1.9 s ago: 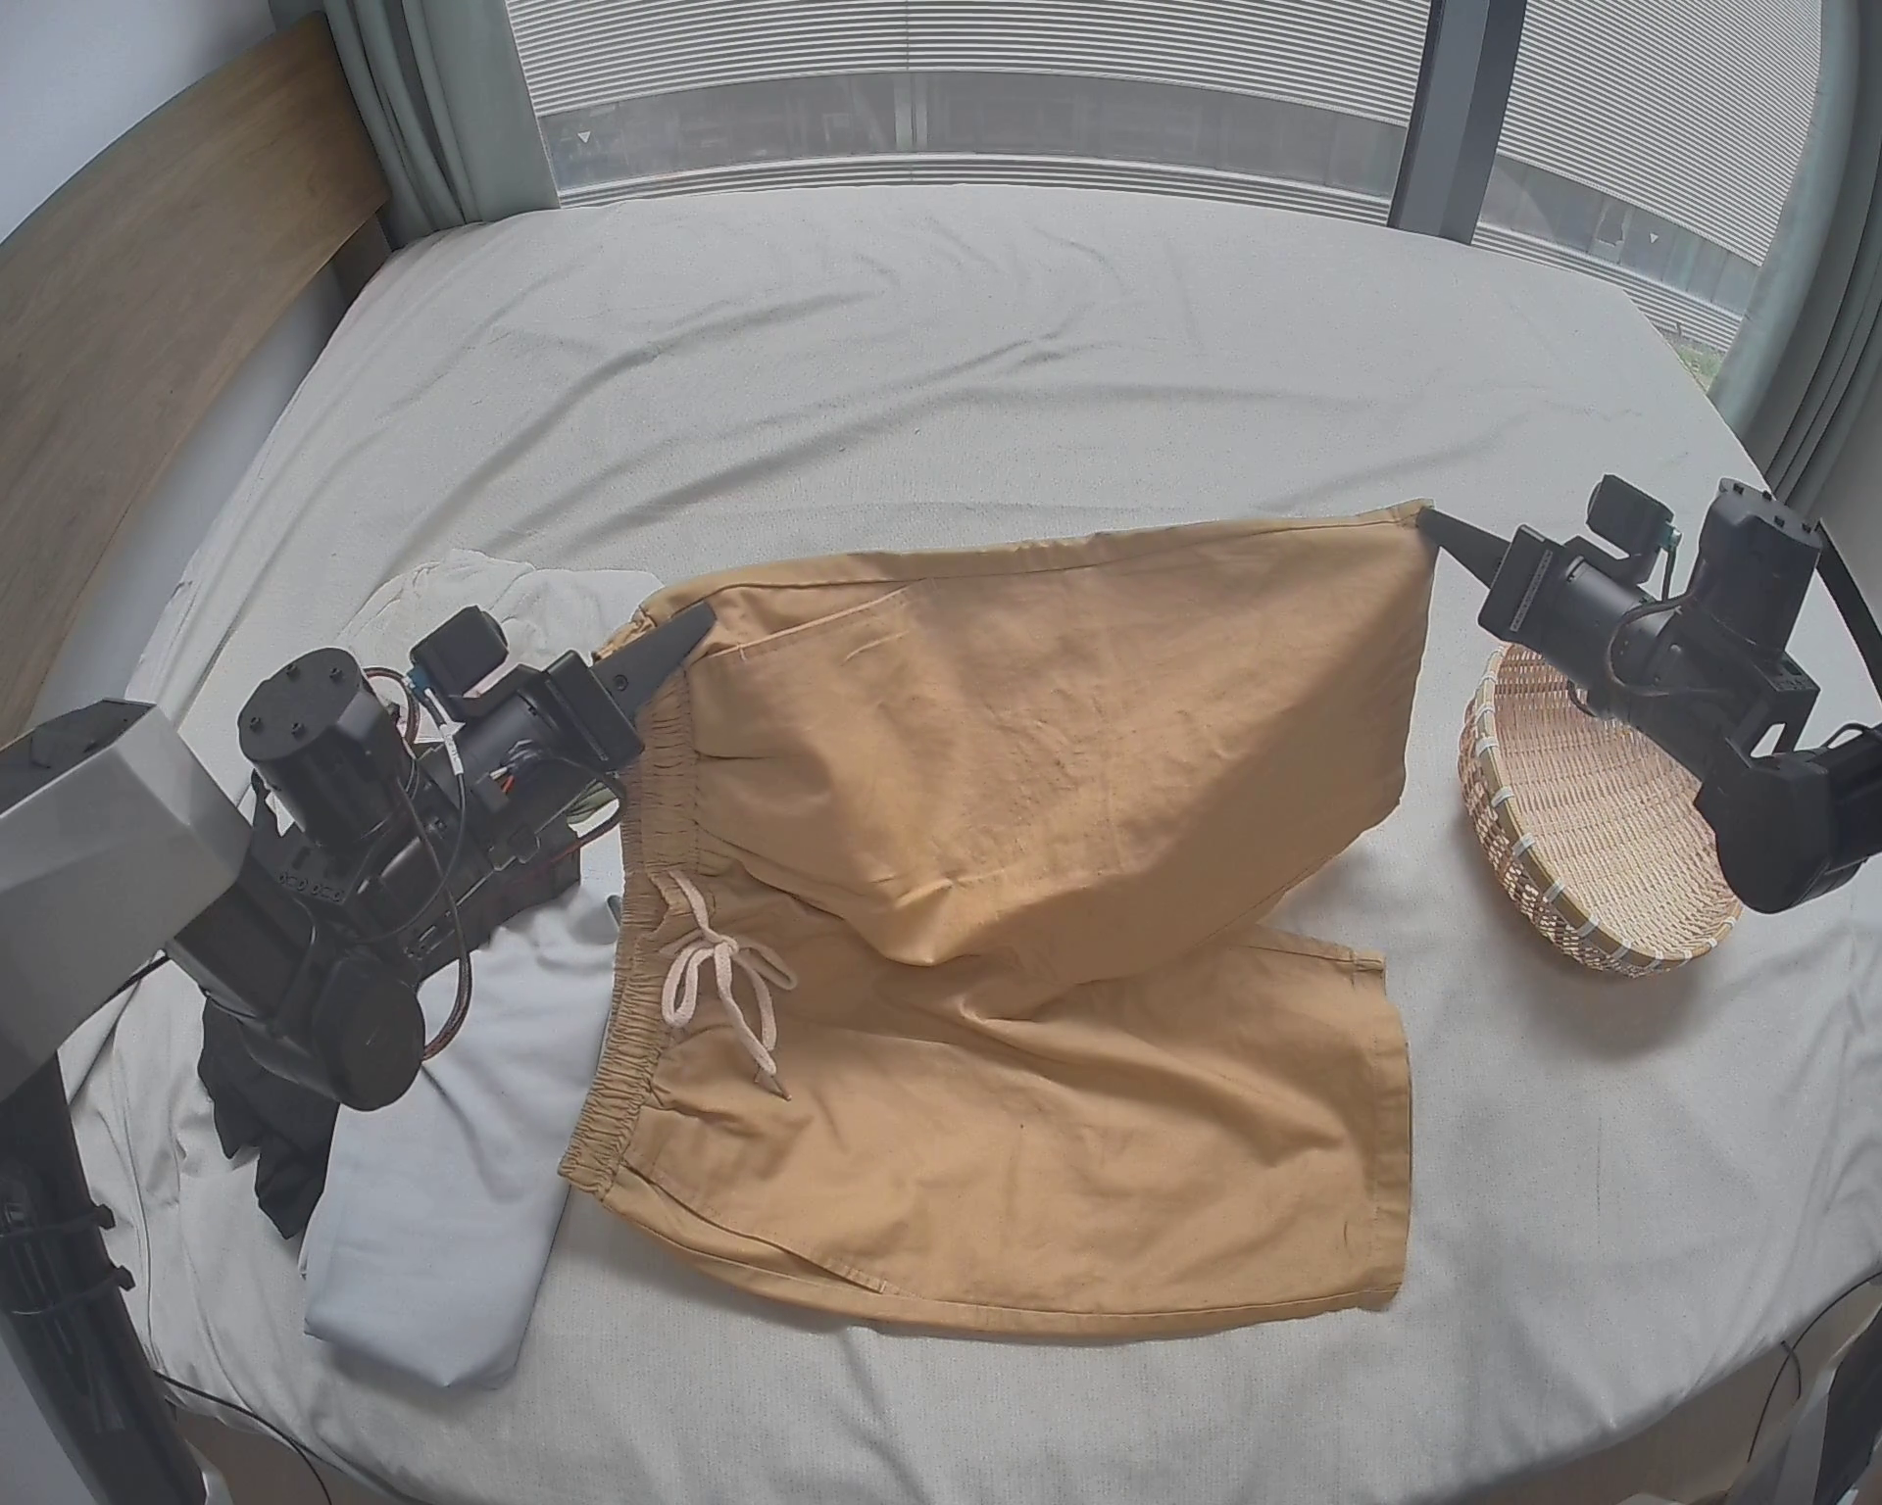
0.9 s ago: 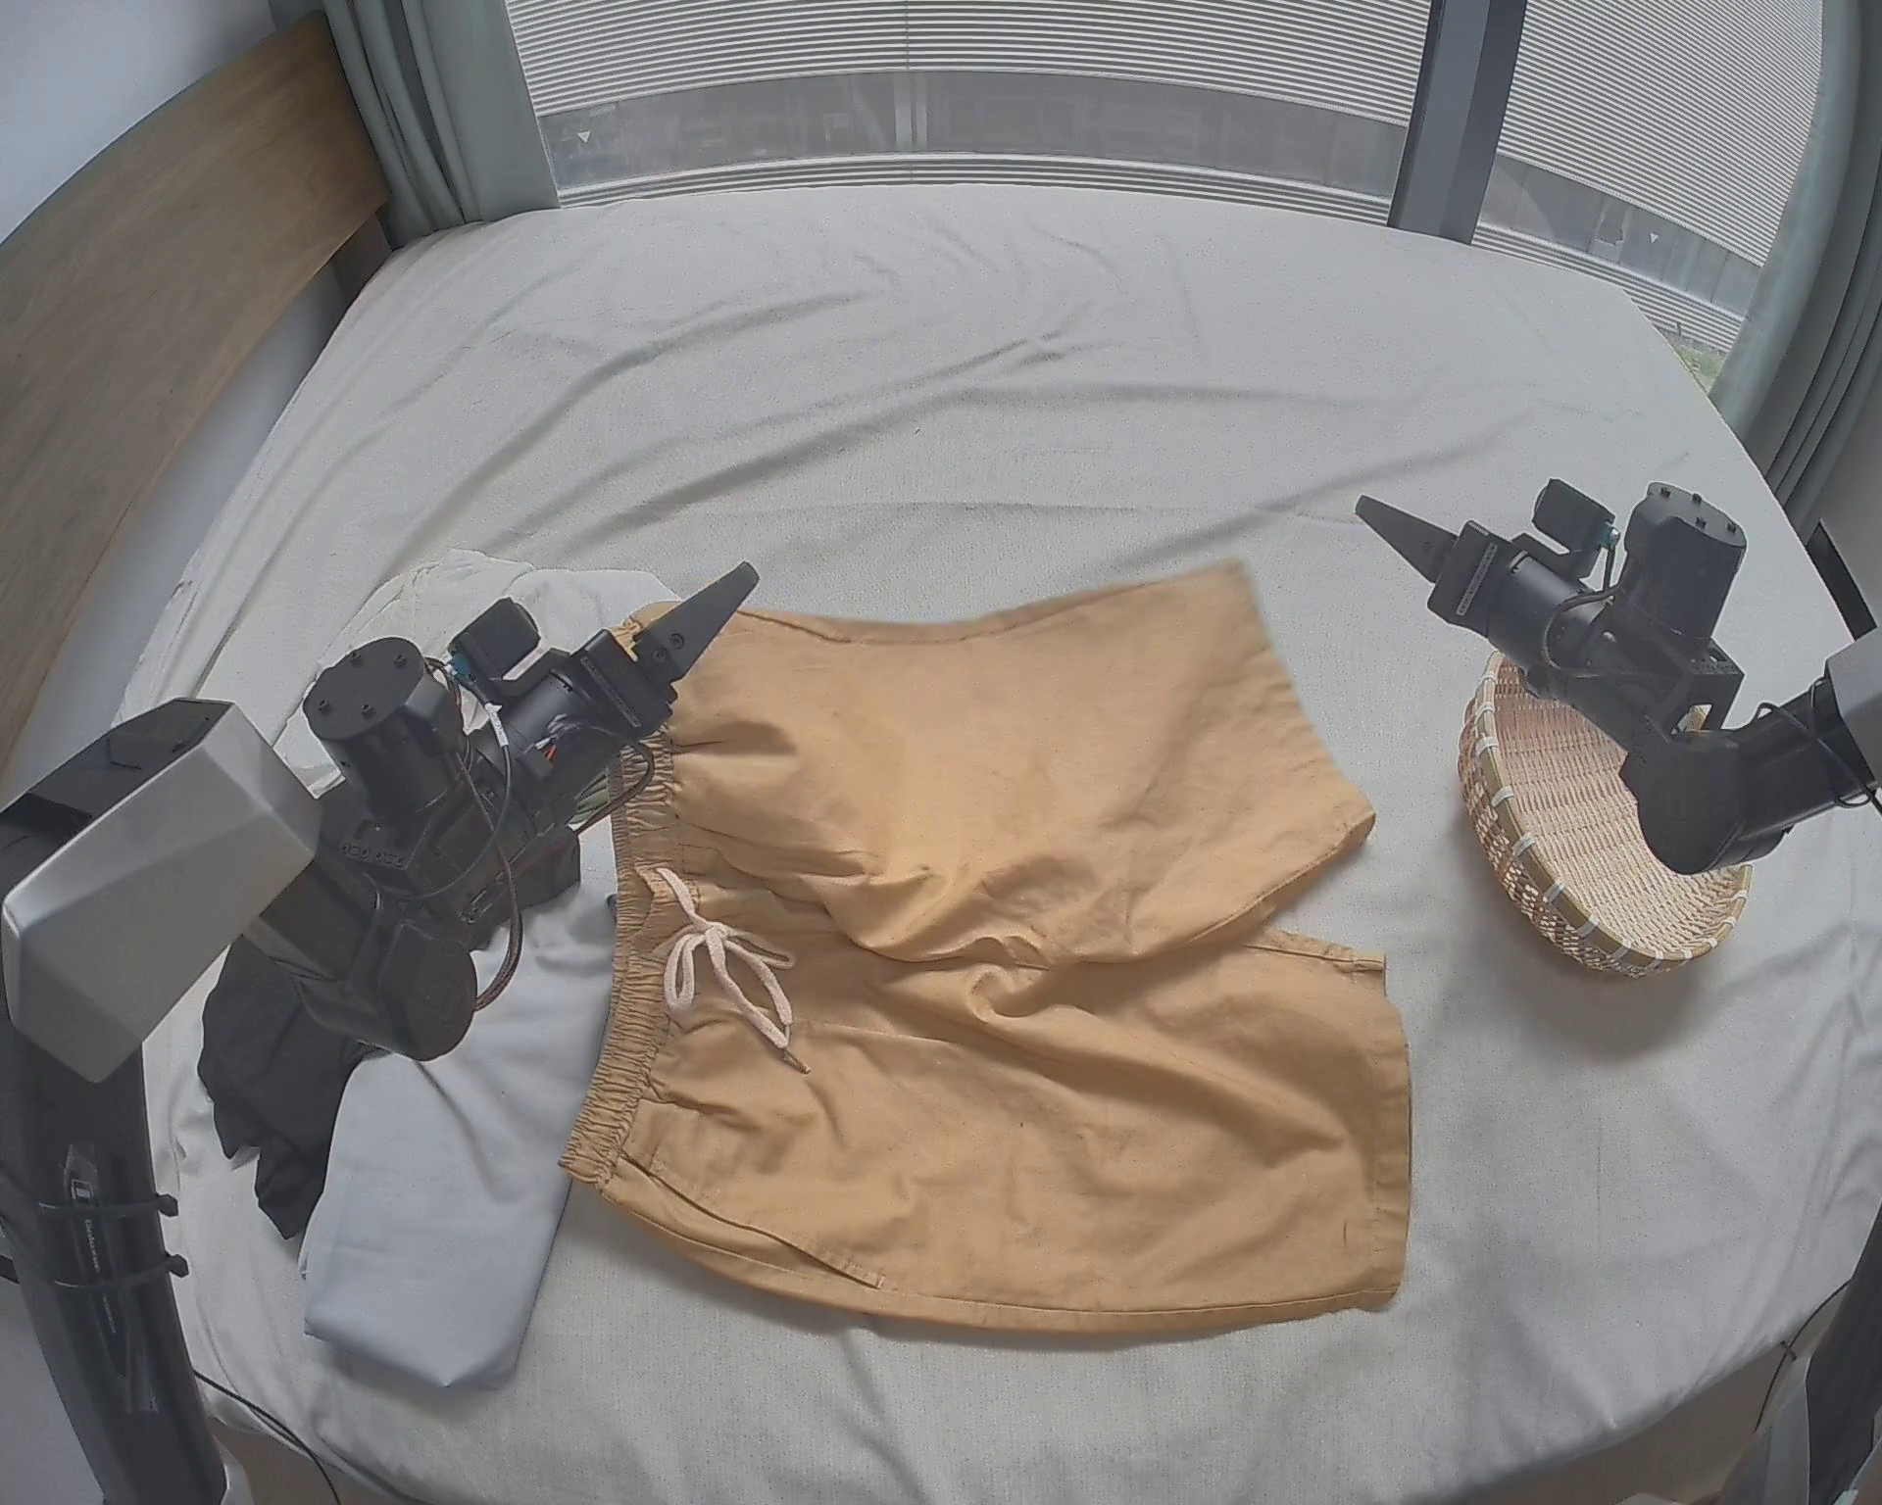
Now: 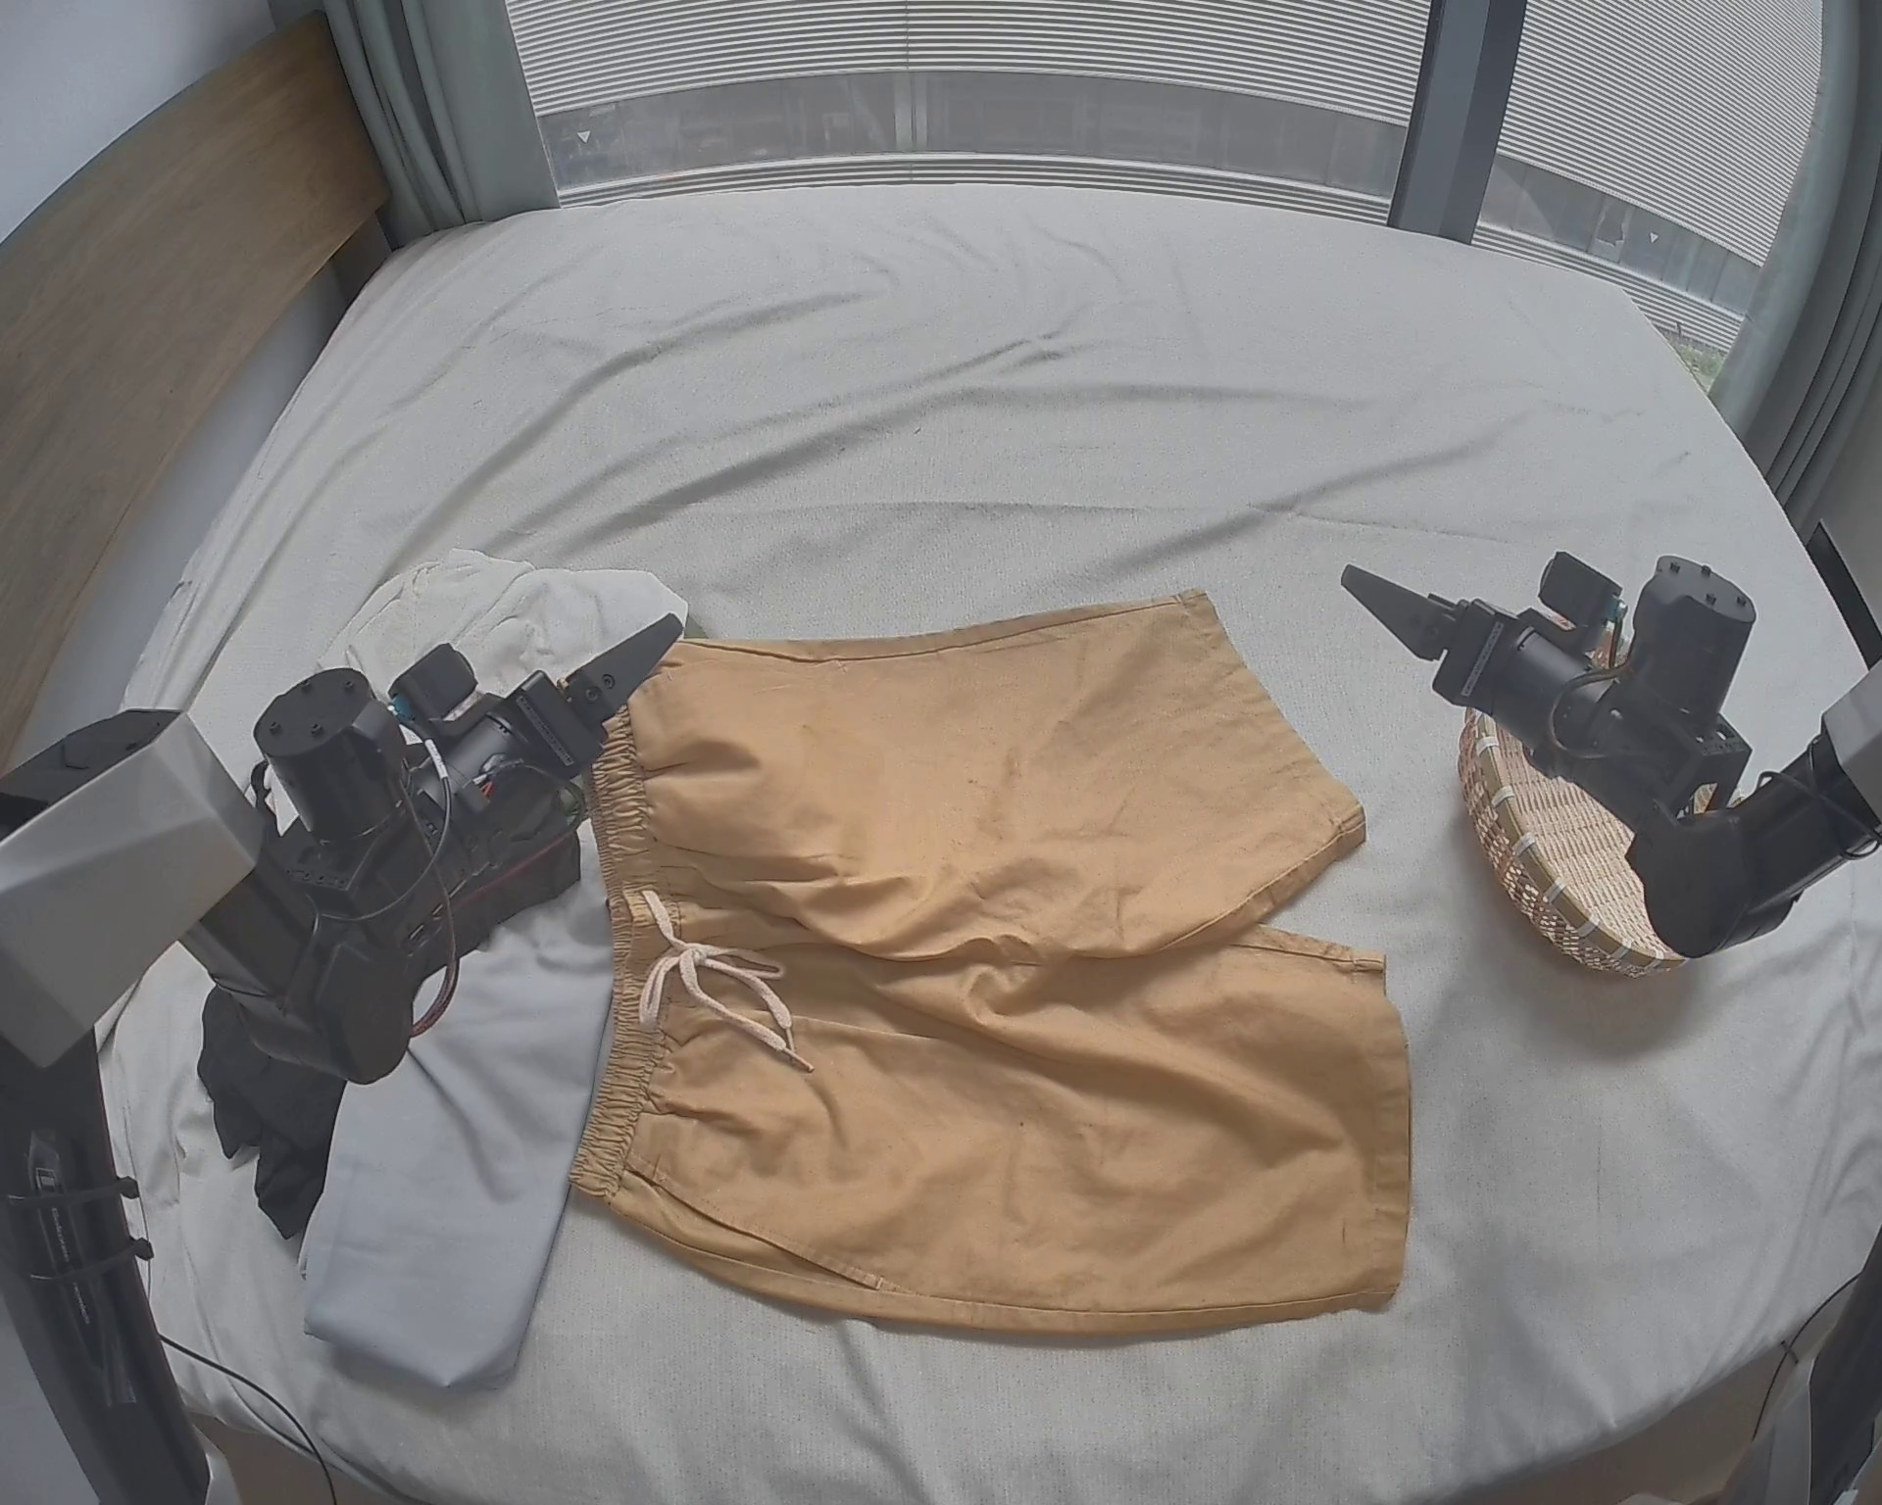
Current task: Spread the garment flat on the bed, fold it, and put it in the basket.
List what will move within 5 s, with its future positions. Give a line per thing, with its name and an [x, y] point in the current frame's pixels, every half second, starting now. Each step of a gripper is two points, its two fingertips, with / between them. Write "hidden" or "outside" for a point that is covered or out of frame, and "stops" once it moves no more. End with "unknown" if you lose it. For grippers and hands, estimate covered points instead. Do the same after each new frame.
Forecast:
robot's left gripper: [596, 676]/[665, 626] [520, 705]/[589, 655] [528, 803]/[590, 791] [516, 872]/[571, 883] [531, 897]/[589, 917] [531, 893]/[586, 907] [530, 891]/[585, 905] [531, 896]/[585, 910] [532, 905]/[587, 919] [534, 980]/[592, 995] [550, 1080]/[617, 1084]
robot's right gripper: [1353, 575]/[1434, 602] [1364, 658]/[1445, 680] [1389, 755]/[1466, 770] [1367, 867]/[1445, 878] [1341, 928]/[1420, 937] [1327, 953]/[1406, 960] [1329, 969]/[1369, 972] [1353, 939]/[1357, 940] [1365, 901]/[1369, 901] [1319, 865]/[1400, 873] [1297, 844]/[1380, 844]

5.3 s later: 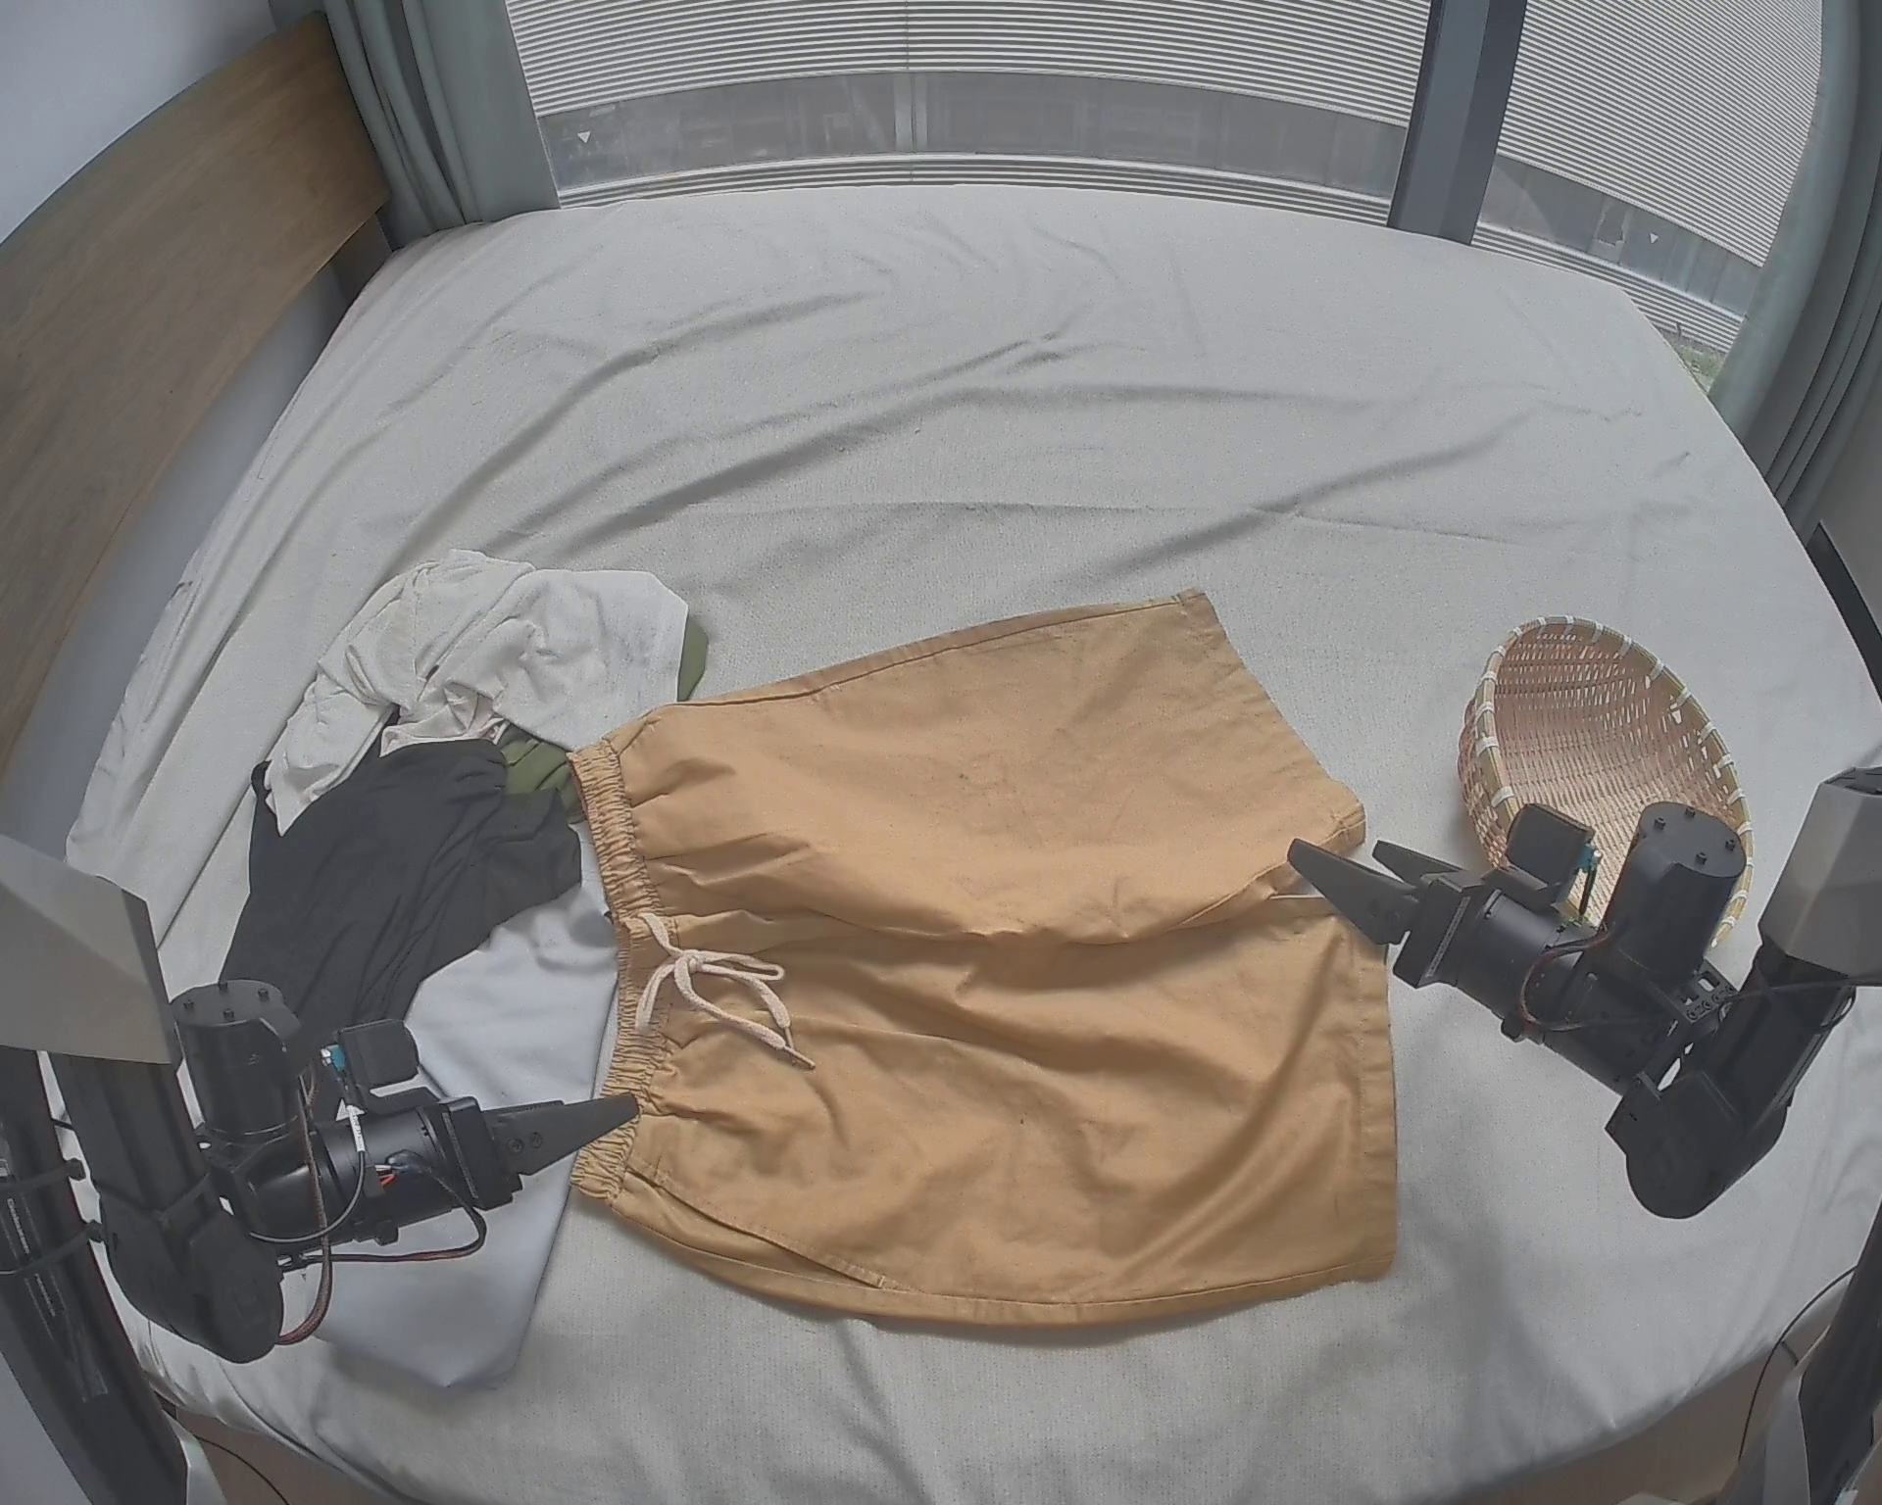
robot's left gripper: [563, 1110]/[631, 1109] [570, 1150]/[641, 1142] [585, 1175]/[646, 1166] [616, 1173]/[622, 1172] [622, 1172]/[628, 1172] [622, 1173]/[629, 1173] [624, 1174]/[629, 1174] [625, 1174]/[631, 1174] [626, 1166]/[631, 1166] [612, 1199]/[617, 1199] [615, 1268]/[620, 1268]
robot's right gripper: [1300, 840]/[1383, 841] [1303, 838]/[1386, 839] [1305, 836]/[1388, 838] [1310, 932]/[1395, 924] [1337, 1091]/[1432, 1051] [1332, 1217]/[1428, 1165] [1300, 1274]/[1393, 1219] [1332, 1259]/[1361, 1242] [1351, 1248]/[1357, 1245] [1362, 1277]/[1368, 1273] [1367, 1314]/[1372, 1310]

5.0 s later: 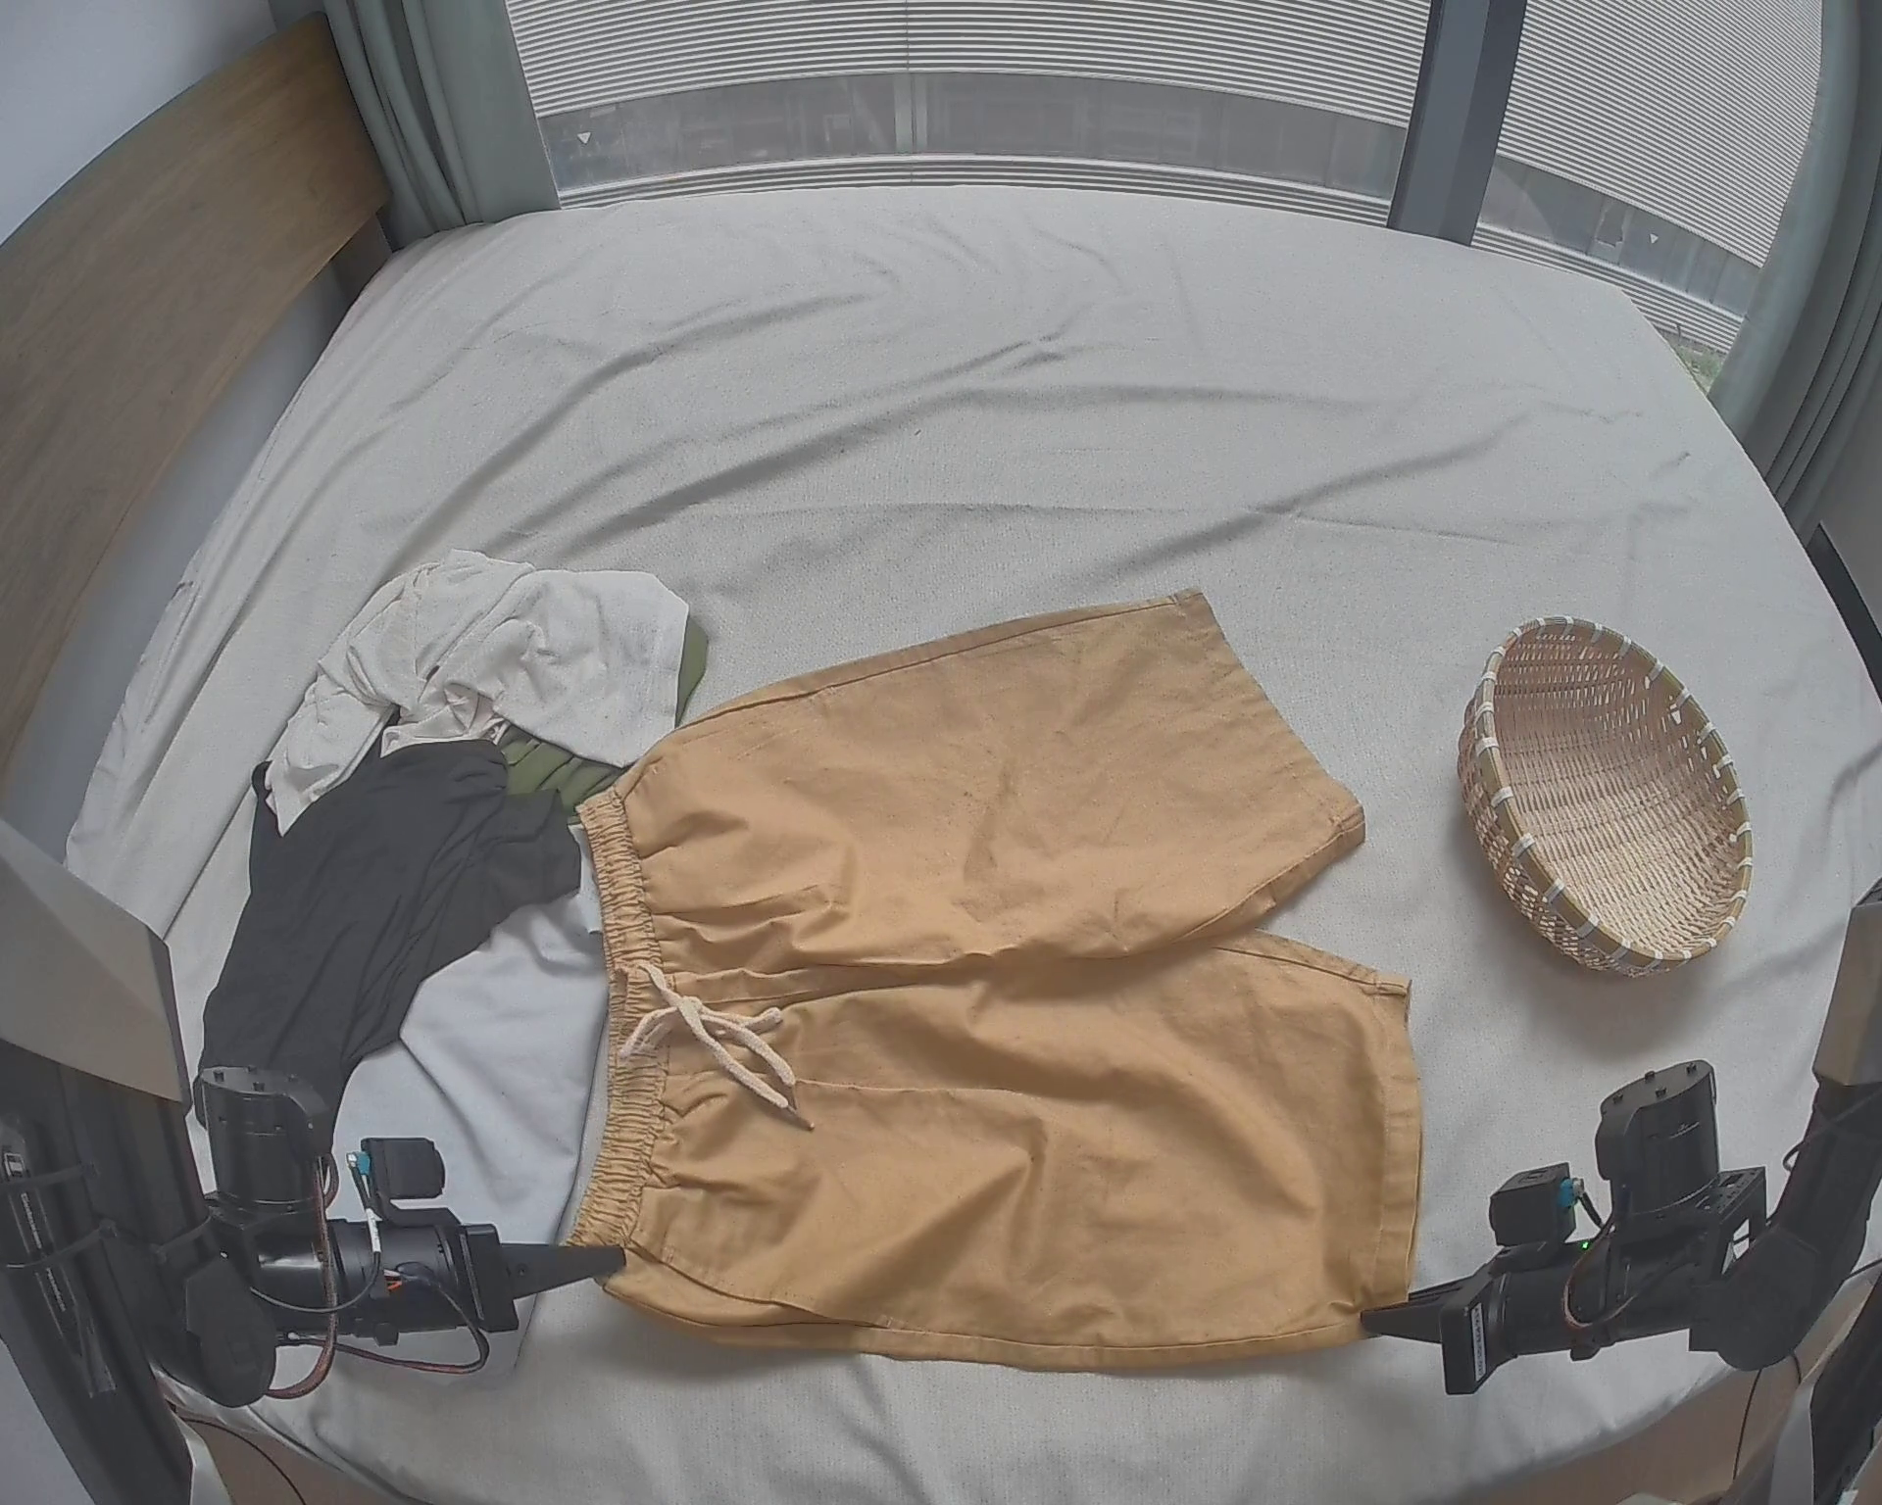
tan drawstring shorts: [1000, 1002] [995, 1033] [991, 1058] [983, 1005] [975, 951] [983, 920] [996, 893] [1009, 867] [1000, 856] [991, 845] [980, 847]
robot's left gripper: [615, 1268]/[620, 1268] [603, 1327]/[609, 1329] [589, 1330]/[595, 1334] [606, 1167]/[611, 1169] [605, 1111]/[610, 1112] [593, 1040]/[598, 1039] [587, 1015]/[591, 1013] [569, 973]/[573, 970] [566, 964]/[570, 961] [559, 960]/[563, 956] [545, 914]/[550, 909]
robot's right gripper: [1367, 1314]/[1372, 1310] [1378, 1337]/[1384, 1333] [1381, 1307]/[1386, 1302] [1383, 1110]/[1387, 1107] [1386, 945]/[1390, 943] [1369, 787]/[1373, 787] [1348, 683]/[1353, 684] [1339, 609]/[1344, 610] [1315, 578]/[1320, 580] [1290, 567]/[1295, 569] [1276, 555]/[1281, 557]

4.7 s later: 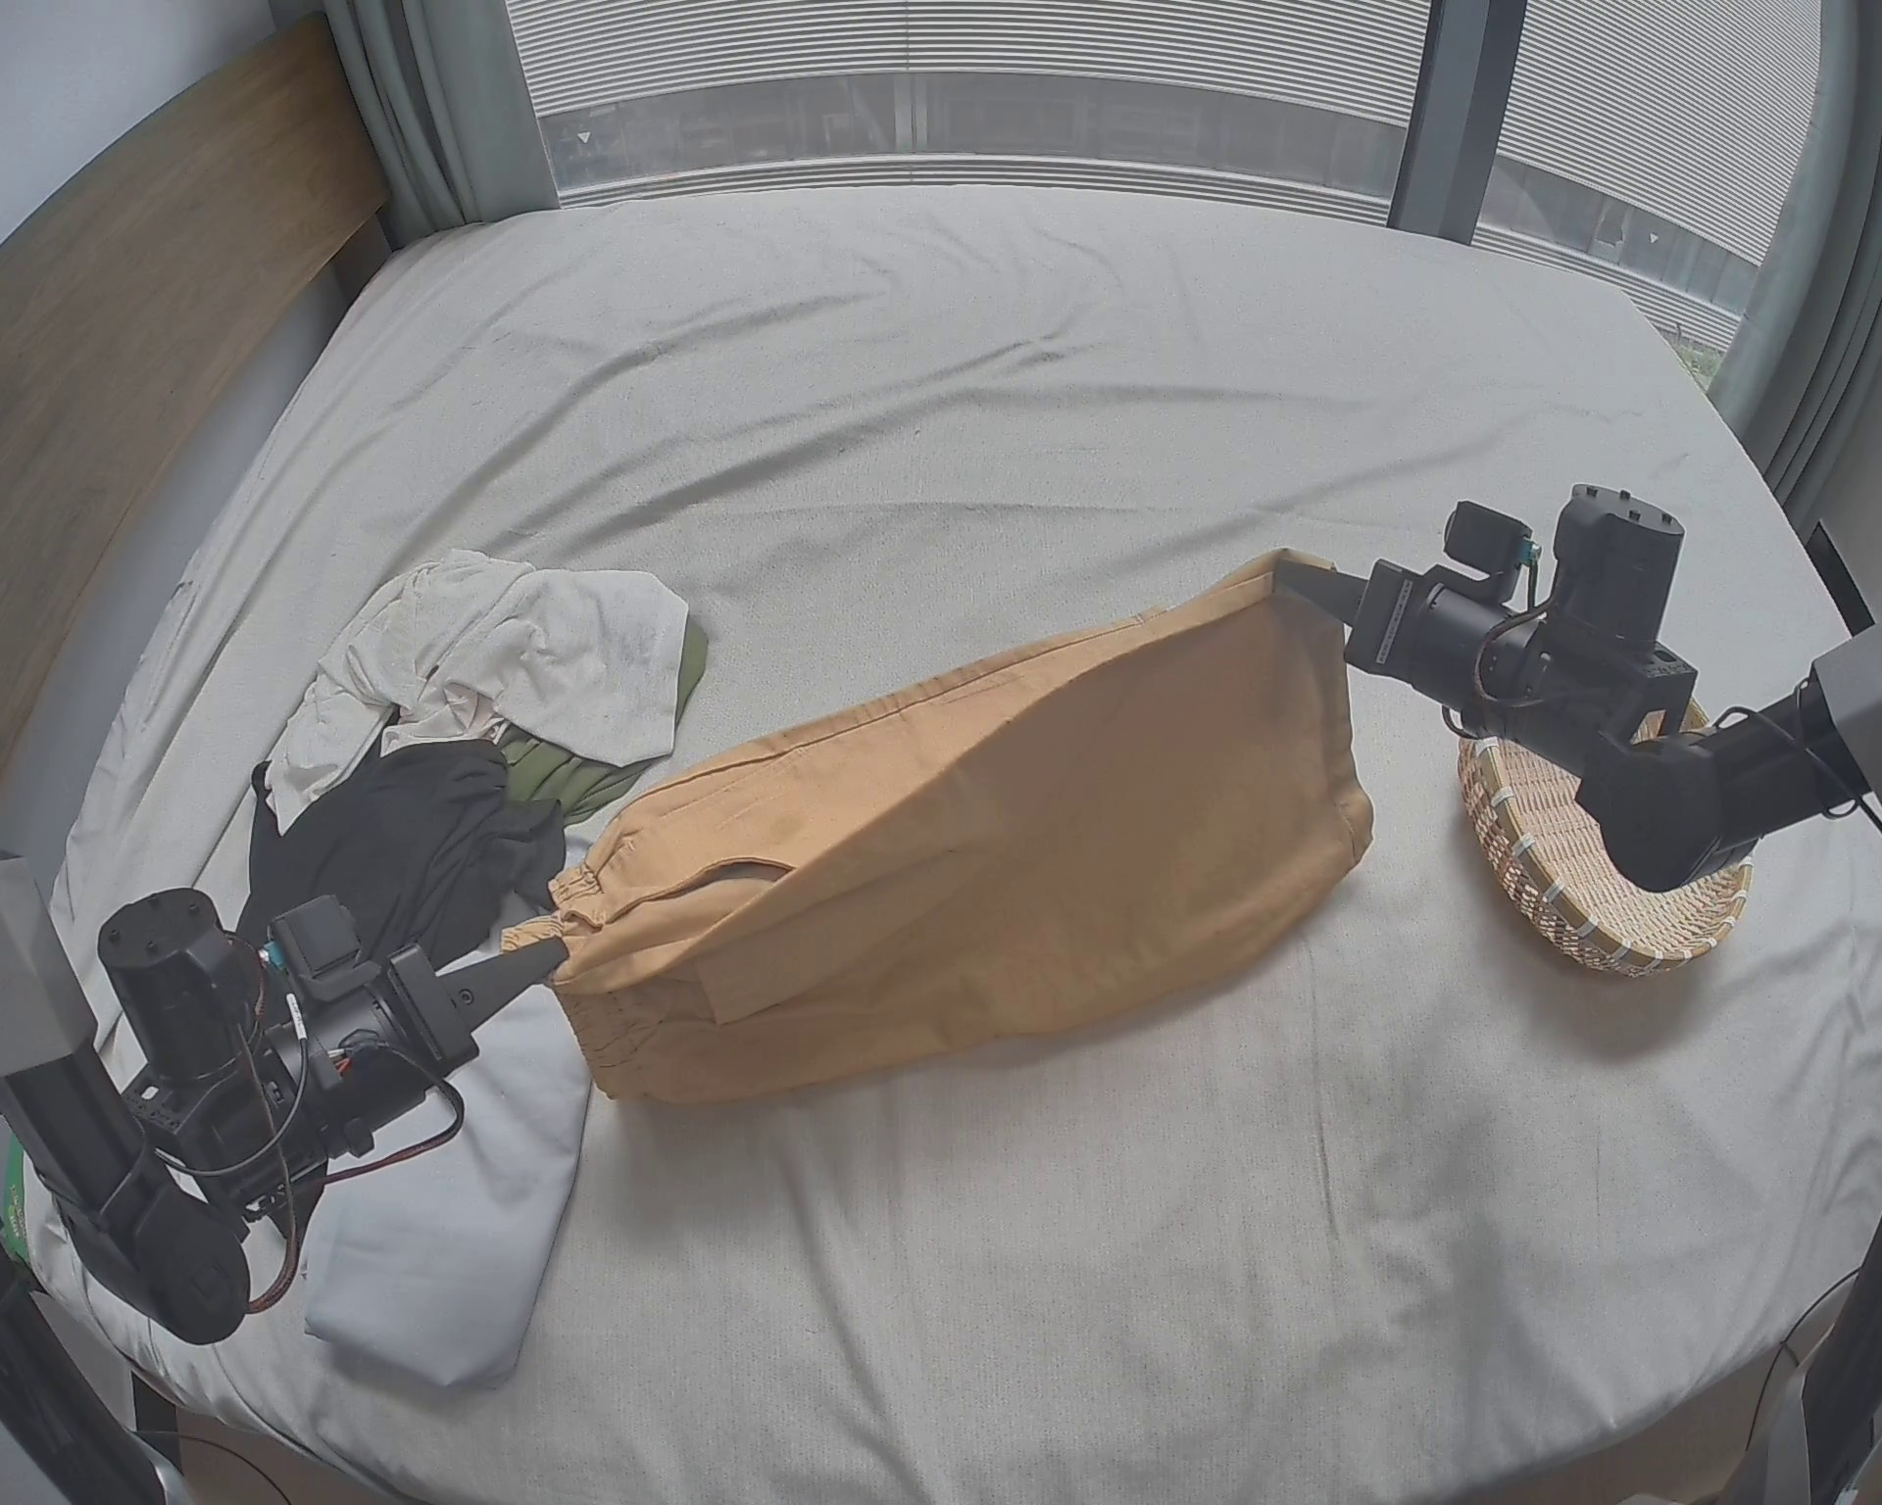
tan drawstring shorts: [988, 841] [975, 852] [961, 863] stops
robot's left gripper: [551, 947]/[556, 942] [544, 900]/[548, 894] [525, 907]/[563, 864] [506, 906]/[562, 840] [571, 964]/[626, 915] stops
robot's right gripper: [1284, 558]/[1289, 559] [1269, 552]/[1274, 553] [1235, 547]/[1273, 557] [1206, 574]/[1295, 598] [1263, 617]/[1343, 655] [1339, 694]/[1395, 718] [1296, 854]/[1361, 870] [1294, 899]/[1362, 920] [1276, 903]/[1349, 928] [1230, 862]/[1306, 888] [1194, 828]/[1271, 855]

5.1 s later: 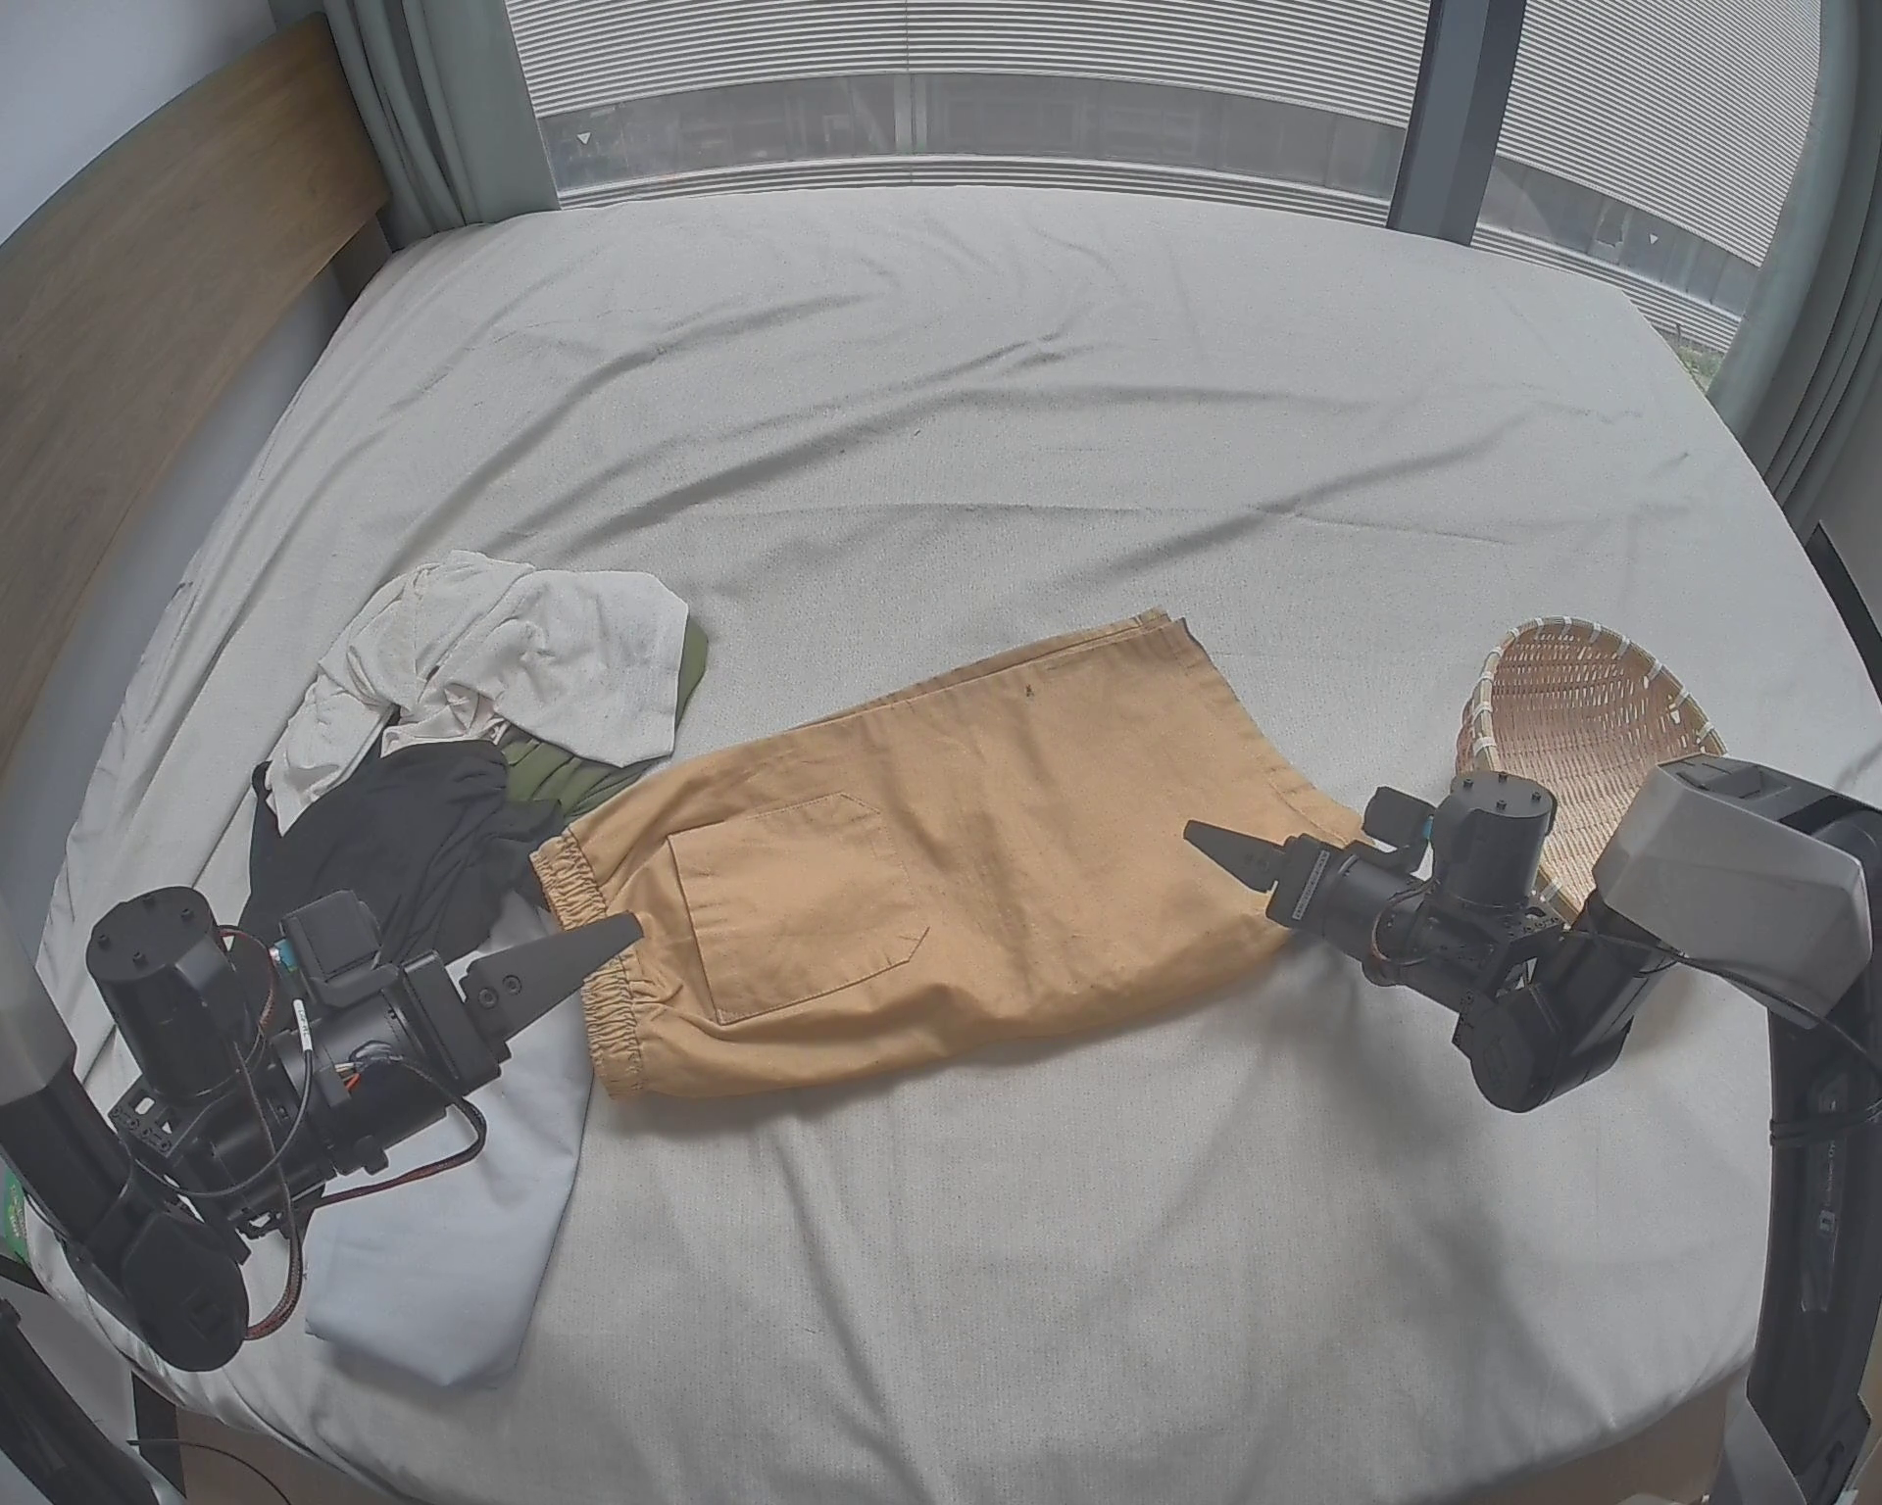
tan drawstring shorts: [956, 867] [956, 867] [993, 920] [1039, 965] [1060, 985] stops
robot's left gripper: [575, 972]/[630, 927] [576, 974]/[631, 929] [575, 972]/[630, 927] [582, 987]/[639, 941] [587, 996]/[645, 950] [587, 995]/[646, 950] [588, 1002]/[651, 961] [599, 1043]/[676, 1008] [655, 1083]/[743, 1053] [689, 1057]/[780, 1027] [720, 1018]/[730, 1014]
robot's right gripper: [1191, 826]/[1268, 852] [1237, 863]/[1242, 864] [1276, 962]/[1281, 961] [1346, 1030]/[1351, 1029] [1346, 1046]/[1395, 1039] [1382, 1002]/[1480, 994] [1437, 864]/[1531, 862] [1374, 744]/[1443, 749] stops

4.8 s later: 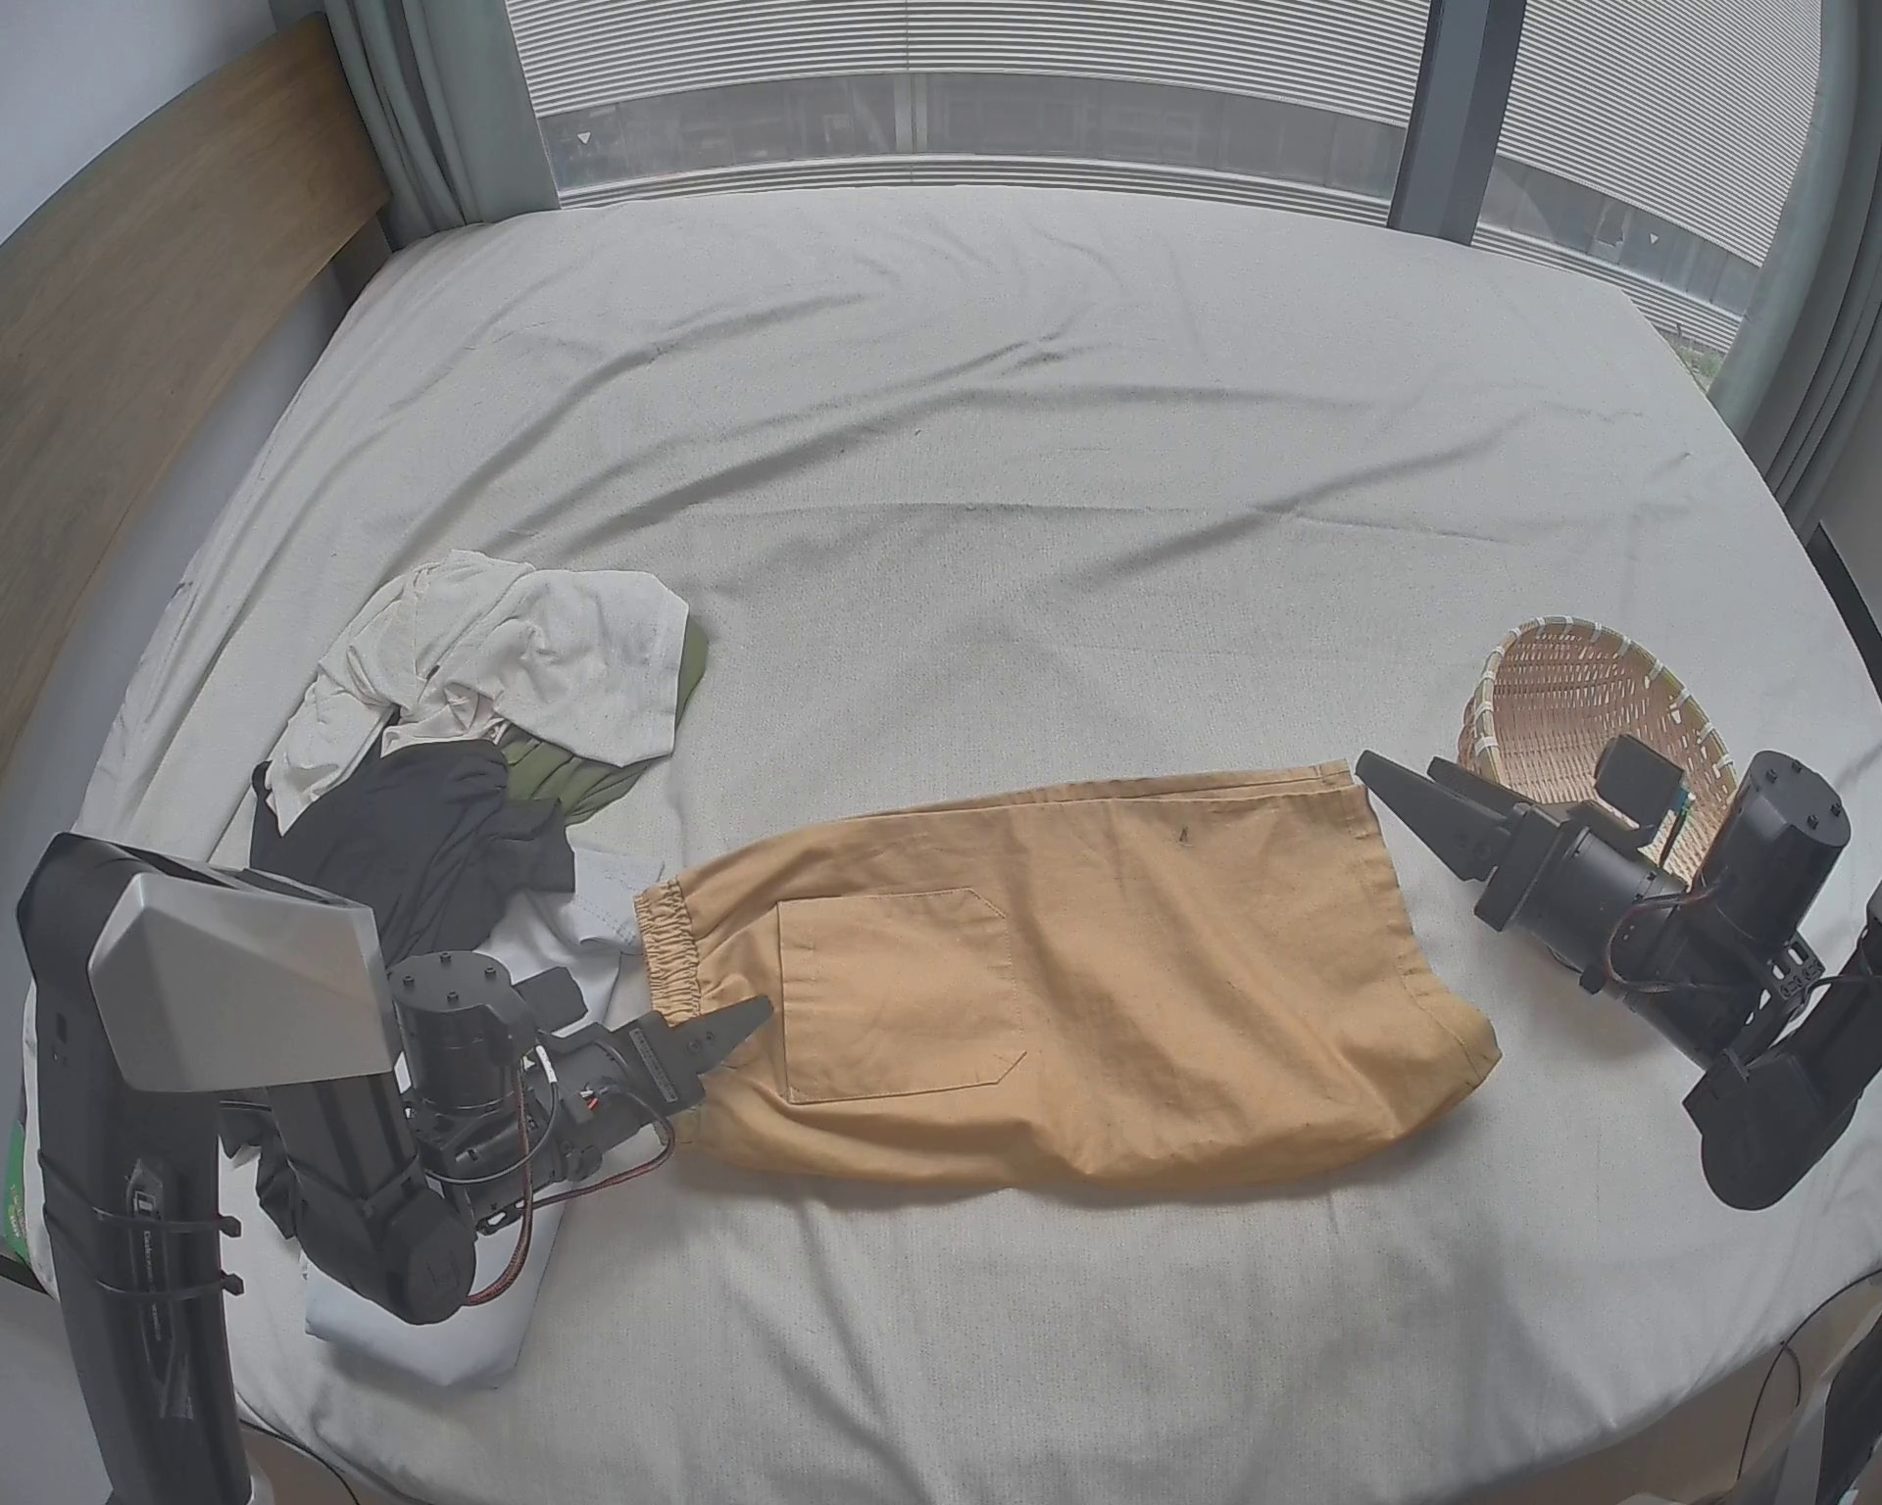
tan drawstring shorts: [1064, 994] [1050, 998] [1015, 1005] [915, 1018] [888, 1020] [970, 1011] [1035, 1005] [1049, 1007] [1062, 1008] [1070, 1016] [1086, 1025]
robot's left gripper: [699, 1032]/[759, 1006] [709, 1008]/[719, 1002] [653, 1028]/[664, 1022] [517, 1006]/[525, 998] [552, 980]/[560, 973] [731, 949]/[741, 944] [911, 932]/[922, 928] [1044, 920]/[1055, 915] [1097, 939]/[1109, 935] [1108, 951]/[1120, 946] [1071, 961]/[1169, 927]

